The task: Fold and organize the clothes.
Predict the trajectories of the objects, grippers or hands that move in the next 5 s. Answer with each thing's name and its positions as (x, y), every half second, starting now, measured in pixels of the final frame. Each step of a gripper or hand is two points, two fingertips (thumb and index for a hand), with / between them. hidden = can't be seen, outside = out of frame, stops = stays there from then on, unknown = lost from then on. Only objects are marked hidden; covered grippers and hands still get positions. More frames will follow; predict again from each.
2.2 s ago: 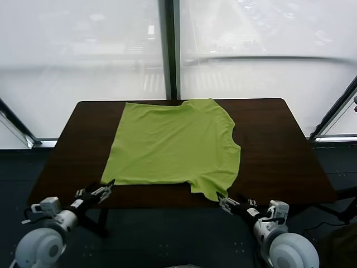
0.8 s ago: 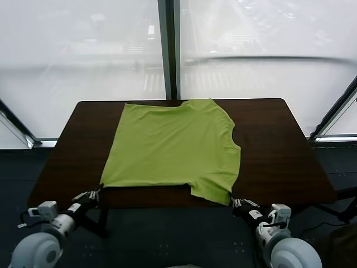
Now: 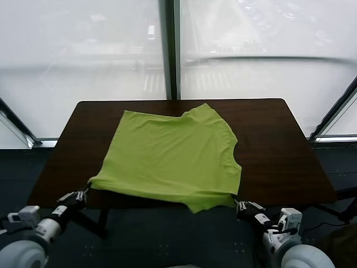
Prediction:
lime green t-shirt: (172, 158) (172, 153) (173, 149) (173, 145) (173, 144) (174, 143) (174, 143) (174, 143) (174, 144) (174, 146) (173, 152)
gray VR controller: hidden hidden hidden (354, 83) (353, 82) (354, 84) (354, 89) (354, 93) (354, 95) (355, 97) (356, 99)
human hand: outside outside outside (356, 80)/(347, 91) (356, 78)/(344, 89) (356, 81)/(348, 92) (356, 87)/(349, 97) (356, 91)/(348, 101) (356, 93)/(349, 104) (356, 96)/(352, 106) (356, 98)/(355, 108)
robot's left gripper: (88, 180)/(90, 180) (94, 160)/(96, 160) (96, 148)/(97, 147) (100, 144)/(101, 144) (99, 141)/(103, 141) (88, 147)/(107, 145) (91, 154)/(111, 152) (97, 160)/(112, 158) (103, 164)/(105, 163) (99, 166)/(101, 165) (94, 174)/(97, 174)
robot's right gripper: (233, 191)/(231, 191) (234, 172)/(232, 172) (235, 165)/(233, 165) (235, 162)/(233, 161) (237, 158)/(225, 156) (245, 176)/(224, 177) (242, 176)/(221, 182) (239, 179)/(222, 183) (234, 180)/(232, 181) (241, 180)/(239, 181) (242, 189)/(240, 190)

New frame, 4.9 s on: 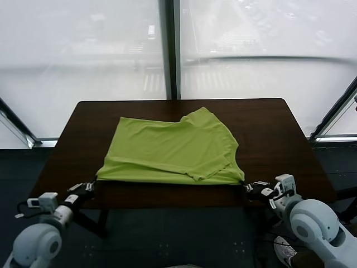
lime green t-shirt: (173, 151) (170, 158) stops
gray VR controller: (356, 99) hidden (356, 102) (354, 84) (350, 73) (342, 71) (338, 72) (336, 73) (335, 73) (337, 72) (345, 70)
human hand: (356, 98)/(355, 108) outside (356, 102)/(354, 113) (356, 81)/(349, 92) (352, 68)/(343, 79) (344, 67)/(335, 77) (339, 68)/(330, 78) (338, 70)/(328, 79) (338, 70)/(328, 79) (339, 68)/(330, 78) (348, 68)/(337, 77)
robot's left gripper: (95, 172)/(97, 171) (89, 184)/(91, 184) (73, 192)/(96, 189) (70, 170)/(94, 167) (89, 137)/(108, 133) (107, 123)/(124, 119) (107, 122)/(124, 119) (107, 123)/(121, 120) (113, 122)/(120, 120) (117, 121)/(119, 121) (110, 119)/(112, 119)
robot's right gripper: (242, 188)/(240, 189) (242, 191)/(238, 192) (249, 179)/(229, 187) (250, 136)/(231, 141) (234, 120)/(216, 123) (223, 121)/(207, 123) (218, 122)/(201, 124) (216, 121)/(202, 123) (210, 122)/(207, 122) (210, 117)/(209, 117) (213, 115)/(211, 116)

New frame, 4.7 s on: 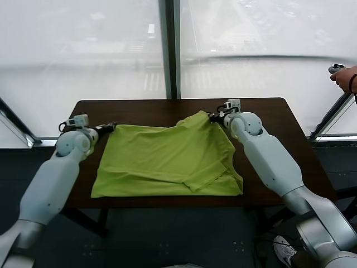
lime green t-shirt: (168, 160) (168, 158) (168, 163) (168, 168) (168, 170) stops
gray VR controller: (339, 71) (349, 70) (352, 76) (355, 82) (354, 87) (354, 90) (355, 92) (355, 88) (353, 83) (351, 85) (350, 86)
human hand: (340, 68)/(331, 78) (353, 68)/(341, 77) (355, 74)/(348, 84) (356, 81)/(354, 90) (356, 86)/(354, 96) (356, 89)/(353, 100) (356, 91)/(352, 101) (356, 86)/(351, 97) (356, 81)/(349, 90) (356, 84)/(345, 93) (355, 85)/(344, 94)
robot's left gripper: (115, 120)/(117, 120) (107, 125)/(109, 125) (106, 133)/(109, 132) (105, 152)/(108, 152) (98, 160)/(101, 160) (98, 166)/(101, 166) (89, 167)/(97, 166) (90, 150)/(110, 147) (98, 148)/(116, 145) (100, 149)/(118, 145) (105, 148)/(117, 146)
robot's right gripper: (211, 116)/(210, 116) (214, 115)/(213, 115) (226, 129)/(224, 129) (225, 152)/(224, 153) (226, 164)/(225, 165) (225, 172)/(223, 173) (233, 170)/(223, 175) (243, 143)/(223, 150) (240, 142)/(221, 146) (239, 145)/(220, 148) (236, 146)/(222, 149)

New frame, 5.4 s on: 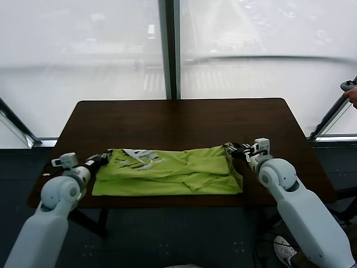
lime green t-shirt: (168, 172) (168, 171) (168, 170) (168, 170) (168, 170) (168, 170) (163, 170) (125, 169) (139, 168) (153, 167) (156, 167)
gray VR controller: (350, 87) (350, 86) (350, 85) (350, 90) (350, 95) (350, 98) (352, 94) (348, 87) hidden hidden hidden
human hand: (355, 86)/(343, 95) (355, 85)/(343, 94) (355, 84)/(343, 92) (352, 88)/(343, 97) (349, 93)/(343, 101) (348, 97)/(344, 105) (353, 94)/(347, 101) (353, 85)/(343, 94) outside outside outside
robot's left gripper: (108, 146)/(110, 145) (106, 146)/(108, 145) (90, 152)/(108, 148) (93, 161)/(108, 157) (94, 169)/(109, 165) (104, 173)/(118, 169) (108, 173)/(119, 170) (98, 164)/(100, 164) (65, 159)/(67, 159) (111, 152)/(113, 152) (156, 151)/(158, 150)
robot's right gripper: (231, 147)/(229, 147) (230, 147)/(229, 148) (242, 136)/(223, 140) (262, 129)/(240, 134) (280, 138)/(256, 142) (281, 138)/(257, 142) (279, 139)/(255, 142) (277, 138)/(253, 141) (267, 131)/(244, 133) (277, 136)/(254, 137) (296, 147)/(271, 146)

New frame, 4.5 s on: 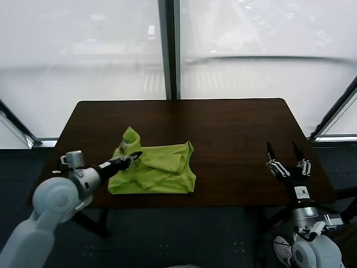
lime green t-shirt: (153, 167) (156, 167) (159, 168) (160, 169) (160, 169) (160, 169) (160, 169) (160, 169) (162, 168) (181, 164) (211, 157)
robot's left gripper: (111, 152)/(113, 152) (156, 151)/(158, 150) (171, 154)/(173, 154) (175, 158)/(178, 158) (180, 165)/(196, 164) (150, 148)/(170, 148) (125, 147)/(145, 147) (123, 148)/(144, 148) (121, 151)/(142, 151) stops
robot's right gripper: (277, 136)/(254, 137) (296, 147)/(271, 146) (298, 149)/(272, 148) (296, 150)/(270, 149) (284, 148)/(260, 149) (245, 148)/(223, 154) (202, 149)/(184, 161) (204, 149)/(184, 158) (197, 163)/(177, 169) (193, 167)/(191, 167) (221, 158)/(220, 159)

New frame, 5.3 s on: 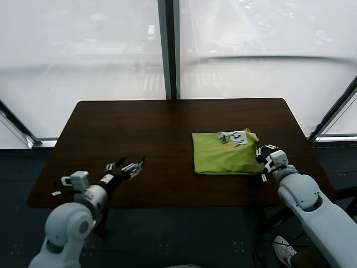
lime green t-shirt: (227, 153) (227, 153) (227, 153) (227, 153) (227, 153) (218, 152) (171, 149) (156, 147) (196, 157) stops
robot's left gripper: (124, 154)/(144, 152) (125, 154)/(144, 152) (122, 157)/(143, 155) (120, 158)/(140, 156) (118, 159)/(139, 157) (115, 157)/(135, 155) (90, 152)/(110, 147) (60, 152)/(82, 146) (72, 151)/(92, 145) (82, 155)/(102, 149) (81, 150)/(105, 149)
robot's right gripper: (245, 149)/(243, 150) (265, 146)/(256, 149) (254, 133)/(232, 140) (212, 140)/(192, 149) (205, 146)/(187, 156) (202, 151)/(194, 156) (172, 143)/(169, 144) (145, 116)/(142, 116) (216, 144)/(210, 144) (241, 139)/(222, 141) (257, 143)/(234, 148)

